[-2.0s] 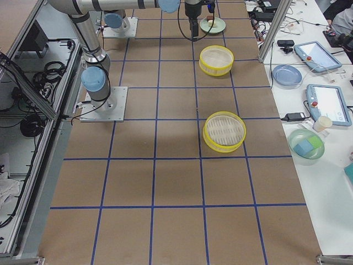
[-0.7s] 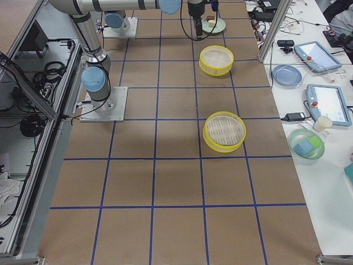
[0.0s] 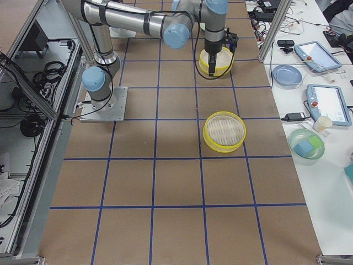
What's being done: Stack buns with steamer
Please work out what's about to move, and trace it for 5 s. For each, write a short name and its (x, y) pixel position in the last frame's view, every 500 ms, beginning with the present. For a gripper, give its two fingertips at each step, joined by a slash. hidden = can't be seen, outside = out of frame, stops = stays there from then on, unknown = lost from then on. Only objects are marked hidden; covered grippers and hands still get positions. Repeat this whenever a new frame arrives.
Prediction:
yellow steamer tray: (224, 131) (224, 131) (224, 131) (224, 131) (222, 132) (221, 132) (220, 130) (220, 122) (220, 107) (220, 90) (221, 77)
white bun: hidden hidden hidden (212, 23) (215, 21) (217, 19) (219, 22) (220, 34) hidden hidden hidden
robot's left gripper: outside/(201, 2) (208, 5)/(207, 12) (215, 13)/(213, 20) (217, 19)/(215, 24) (215, 23)/(214, 27) (218, 22)/(218, 22) (225, 20)/(225, 20) (226, 32)/(226, 32) (223, 44)/(224, 44) (219, 50)/(221, 51) (218, 45)/(222, 48)
robot's right gripper: (212, 62)/(211, 76) (225, 103)/(226, 118) (224, 127)/(226, 142) (223, 134)/(226, 147) (224, 139)/(226, 150) (224, 144)/(226, 153) (224, 149)/(224, 150) (223, 140)/(223, 141) (221, 122)/(221, 124) (220, 101)/(220, 102) (223, 86)/(223, 87)

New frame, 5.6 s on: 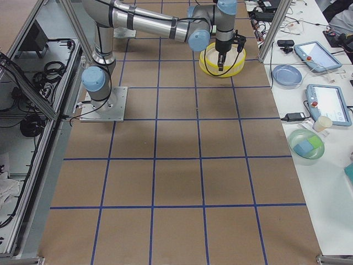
yellow steamer tray: (222, 60) (221, 57) (220, 54) stops
robot's left gripper: (220, 17)/(222, 22) (216, 8)/(216, 15) (214, 12)/(214, 19) (213, 17)/(213, 23) (213, 17)/(214, 23) (213, 21)/(213, 22) (215, 18)/(215, 19) (218, 12)/(218, 13) (219, 8)/(220, 9) outside outside
robot's right gripper: (221, 69)/(221, 70) (217, 59)/(216, 60) (216, 60)/(215, 61) (212, 63)/(212, 63) stops

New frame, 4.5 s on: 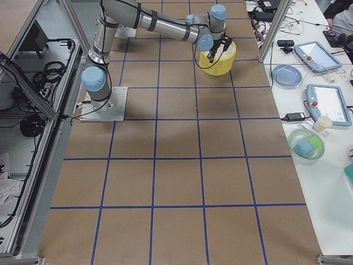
brown bun: hidden hidden hidden hidden hidden (216, 25) (217, 31) (219, 39) (220, 44) stops
robot's left gripper: outside outside outside outside (219, 9)/(220, 9) (218, 22)/(219, 22) (222, 32)/(222, 32) (222, 39)/(223, 39) (221, 35)/(226, 37) (217, 11)/(220, 17) outside
robot's right gripper: (212, 62)/(211, 63) (212, 62)/(211, 63) (213, 57)/(210, 63) (210, 37)/(206, 47) (191, 21)/(190, 31) (189, 21)/(190, 31) (196, 30)/(198, 41) (196, 28)/(199, 39) (195, 30)/(198, 41) (195, 29)/(198, 40) (194, 24)/(197, 34)

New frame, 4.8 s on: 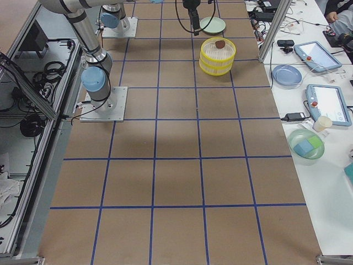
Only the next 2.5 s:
robot's left gripper: outside/(210, 6) outside outside stops

